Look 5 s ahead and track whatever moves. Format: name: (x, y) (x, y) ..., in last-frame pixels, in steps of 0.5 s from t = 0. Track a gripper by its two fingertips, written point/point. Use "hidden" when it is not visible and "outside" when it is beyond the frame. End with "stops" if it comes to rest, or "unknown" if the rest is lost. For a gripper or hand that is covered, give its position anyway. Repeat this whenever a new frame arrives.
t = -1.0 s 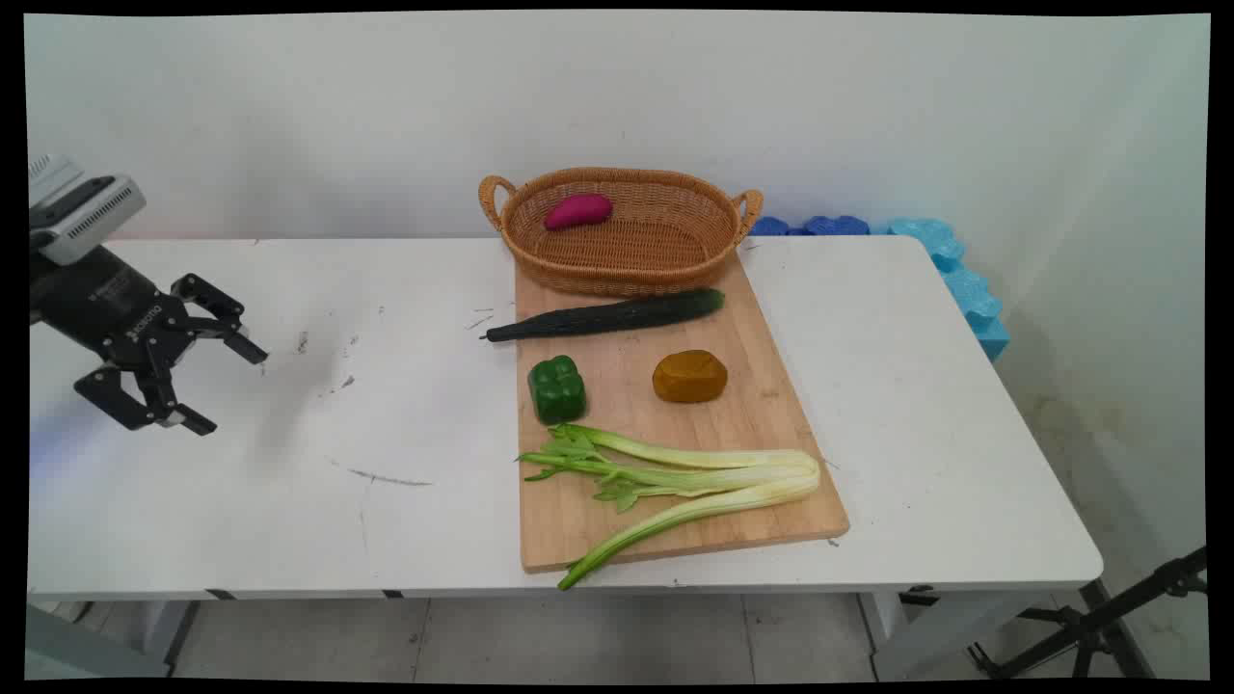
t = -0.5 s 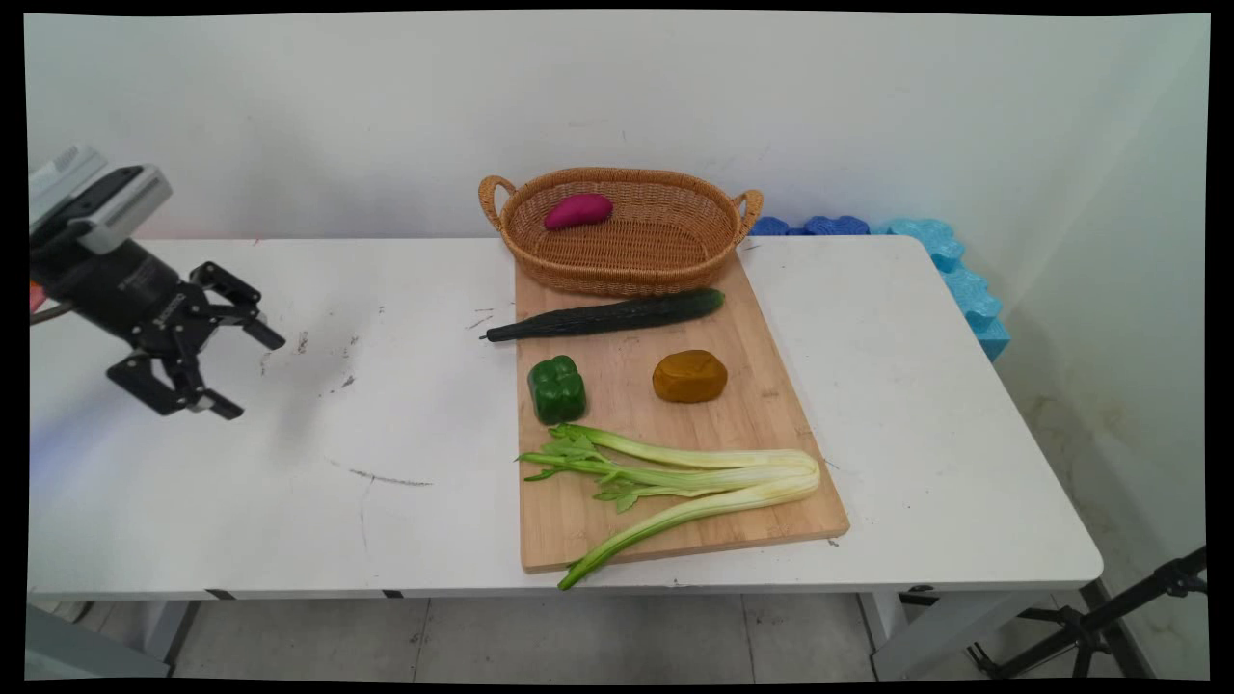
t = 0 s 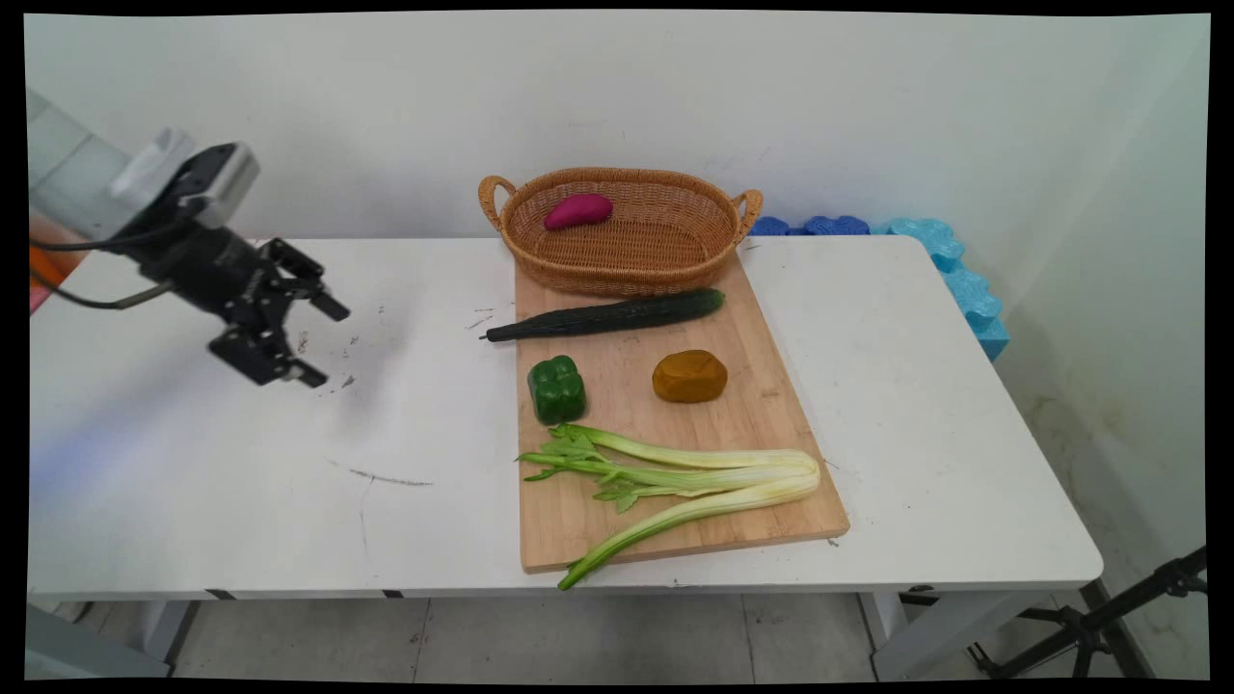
dark green cucumber: (611, 316) (611, 316) (611, 316) (611, 316) (611, 316) (611, 316) (614, 319) (620, 321) (635, 311) (639, 280) (626, 234)
black two-finger gripper: (343, 316)/(320, 382) (410, 287)/(403, 349) (464, 282)/(467, 339) (517, 278)/(530, 330) (542, 291)/(555, 339) (556, 302)/(570, 348) (567, 316)/(573, 344) (577, 323)/(581, 342) (587, 310)/(589, 330) (586, 278)/(590, 298) (576, 232)/(579, 253)

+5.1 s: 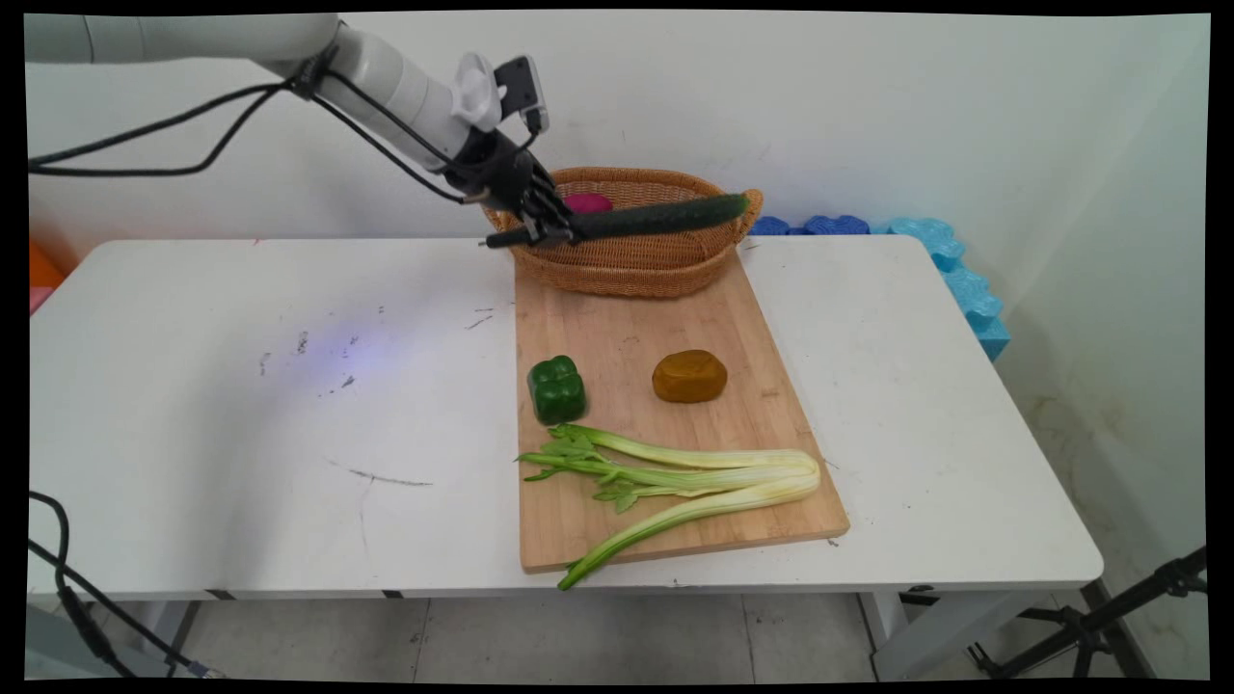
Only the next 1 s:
dark green cucumber: (623, 222) (601, 205) (592, 212)
black two-finger gripper: (573, 220)/(577, 241) (555, 199)/(553, 218) (550, 204)/(546, 224)

